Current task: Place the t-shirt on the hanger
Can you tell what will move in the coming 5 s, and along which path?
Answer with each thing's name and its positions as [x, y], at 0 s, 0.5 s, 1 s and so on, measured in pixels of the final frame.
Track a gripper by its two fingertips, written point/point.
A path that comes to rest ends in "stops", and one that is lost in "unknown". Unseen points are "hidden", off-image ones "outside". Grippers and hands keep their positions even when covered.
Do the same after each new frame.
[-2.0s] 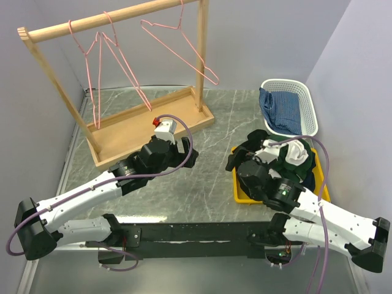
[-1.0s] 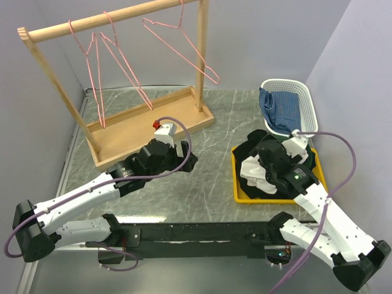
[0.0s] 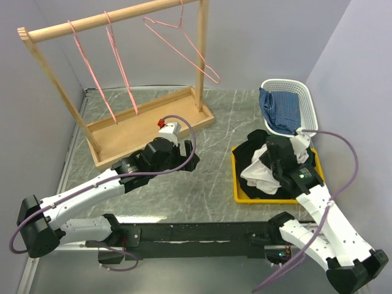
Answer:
green and white t-shirt: [277, 163] [282, 166] [254, 144] [220, 146] [211, 157] [204, 157] [202, 154] [203, 154] [203, 153] [197, 153] [191, 154]
robot's left gripper: [179, 156]/[198, 159] [181, 154]/[200, 158] [176, 139]/[197, 141] [161, 140]/[177, 140] [161, 160]/[177, 161] [209, 194]/[222, 200] [216, 195]/[218, 196] [187, 167]/[187, 167] [181, 165]/[181, 165] [175, 162]/[175, 162] [154, 134]/[154, 134]
robot's right gripper: [266, 153]/[266, 153] [275, 140]/[275, 140] [259, 90]/[259, 90] [204, 82]/[204, 82] [175, 128]/[194, 130] [235, 139]/[253, 144] [237, 154]/[255, 159] [233, 163]/[249, 165] [221, 174]/[241, 173] [228, 160]/[230, 160] [202, 132]/[205, 131]

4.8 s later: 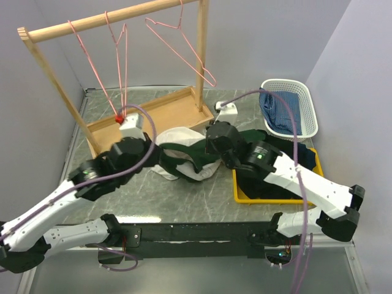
green and white t-shirt: [194, 153] [184, 155] [178, 156] [180, 163] [181, 167] stops
robot's left gripper: [161, 148]/[161, 148] [152, 126]/[152, 126] [142, 130]/[142, 130] [154, 156]/[154, 156] [161, 180]/[161, 180] [158, 175]/[159, 175] [152, 171]/[153, 170] [150, 172]/[151, 171] [159, 172]/[160, 171] [169, 166]/[185, 166] [119, 115]/[135, 107]
robot's right gripper: [208, 136]/[208, 136] [178, 160]/[197, 154] [183, 152]/[184, 152] [189, 159]/[192, 158] [189, 179]/[200, 178] [175, 170]/[191, 164] [174, 180]/[189, 172] [181, 162]/[182, 162] [209, 151]/[209, 151] [214, 149]/[214, 149] [210, 151]/[210, 151]

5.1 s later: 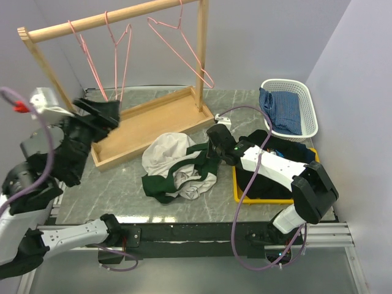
pink wire hanger: [95, 73] [92, 75] [94, 75] [113, 68] [130, 63] [122, 66] [121, 81] [107, 122] [125, 161] [142, 176] [150, 179]
pink wire hanger: [121, 64] [120, 64] [118, 64] [125, 64] [140, 61] [140, 61] [135, 60] [137, 61] [138, 55] [140, 53] [138, 56]
robot's left gripper: [104, 112]/[121, 101] [82, 94]/[102, 82] [91, 85]/[103, 79] [113, 78]/[113, 78] [141, 70]/[142, 70] [131, 71]/[131, 71] [124, 88]/[124, 88] [108, 124]/[108, 124] [127, 174]/[127, 174] [138, 184]/[139, 184] [146, 186]/[146, 186]
robot's right gripper: [210, 151]/[210, 151] [207, 152]/[207, 152] [207, 151]/[207, 151] [207, 150]/[207, 150] [208, 150]/[208, 150] [209, 149]/[209, 149] [208, 150]/[208, 150] [208, 150]/[208, 150] [205, 156]/[214, 155] [200, 163]/[208, 162] [196, 164]/[207, 162]

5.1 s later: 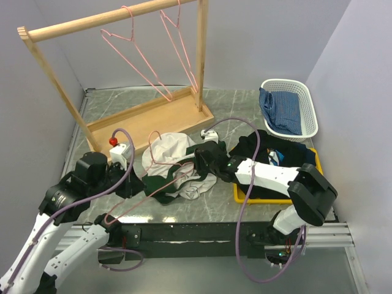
green and white t-shirt: [180, 167] [180, 167] [180, 167] [181, 166] [181, 162] [181, 157] [181, 157] [181, 155] [180, 151] stops
pink wire hanger: [151, 179] [156, 176] [164, 172] [175, 167] [181, 158] [180, 154] [179, 154] [178, 149] [178, 140] [179, 138] [185, 141]
robot's left gripper: [147, 186]/[147, 186] [151, 181]/[151, 182] [160, 177]/[160, 177] [178, 173]/[178, 174] [183, 169]/[183, 169] [180, 163]/[180, 163] [179, 163]/[180, 163] [177, 157]/[177, 157] [181, 146]/[181, 146] [181, 144]/[181, 144] [186, 150]/[186, 150]
robot's right gripper: [197, 164]/[207, 162] [203, 158]/[203, 158] [204, 153]/[204, 153] [190, 152]/[190, 152] [194, 159]/[194, 159] [195, 177]/[200, 175] [178, 178]/[185, 175] [176, 183]/[176, 183] [178, 195]/[178, 195] [179, 199]/[179, 199] [178, 191]/[178, 191]

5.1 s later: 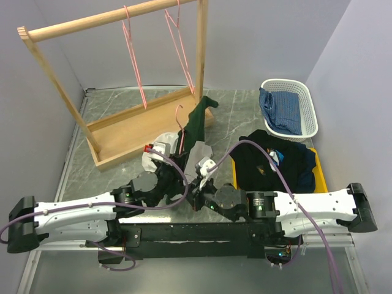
green and white t-shirt: [181, 152] [186, 156] [182, 161] [179, 166] [176, 171] [176, 171] [175, 171] [175, 170] [178, 164] [173, 162] [159, 179]
pink wire hanger: [186, 142] [187, 134] [187, 128] [184, 130] [181, 133] [181, 132] [181, 131] [181, 130] [180, 126] [171, 124] [152, 139]
pink wire hanger: [134, 59] [141, 59] [137, 58] [139, 57] [141, 56] [140, 56] stops
robot's left gripper: [186, 152]/[187, 152] [184, 143]/[184, 143] [182, 145]/[182, 145] [175, 151]/[175, 152] [174, 146]/[174, 146] [173, 143]/[173, 144] [172, 144]/[172, 144] [174, 142]/[174, 142] [172, 144]/[172, 144] [167, 135]/[167, 135] [149, 158]/[149, 159]
robot's right gripper: [179, 187]/[179, 187] [179, 166]/[179, 166] [178, 161]/[180, 159] [192, 161]/[207, 154] [188, 152]/[204, 145] [196, 142]/[196, 142] [194, 134]/[203, 130] [194, 133]/[194, 133] [214, 108]/[214, 108] [203, 91]/[212, 89] [204, 113]/[223, 106]

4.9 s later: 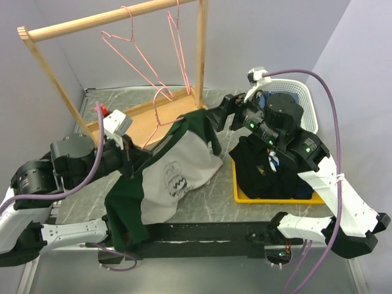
green and white t-shirt: [162, 176] [152, 185] [157, 174] [148, 151] [135, 129] [129, 127] [126, 129] [122, 130] [118, 128] stops
pink wire hanger: [159, 136] [133, 148] [121, 128] [104, 102] [89, 70] [80, 67] [77, 69] [81, 68] stops
robot's left gripper: [152, 153]/[152, 154] [131, 166]/[131, 166] [127, 142]/[128, 142] [109, 114]/[109, 114] [94, 85]/[94, 85] [84, 81]/[84, 81] [87, 84]/[90, 83] [89, 75]/[116, 70] [154, 135]/[178, 136] [142, 190]/[160, 179] [137, 186]/[152, 172]
robot's right gripper: [205, 111]/[225, 104] [196, 118]/[215, 112] [193, 132]/[210, 127] [192, 134]/[209, 130] [191, 136]/[206, 132] [190, 138]/[205, 134] [190, 141]/[205, 137] [193, 142]/[208, 137] [211, 147]/[227, 146] [211, 157]/[226, 156] [208, 160]/[223, 158]

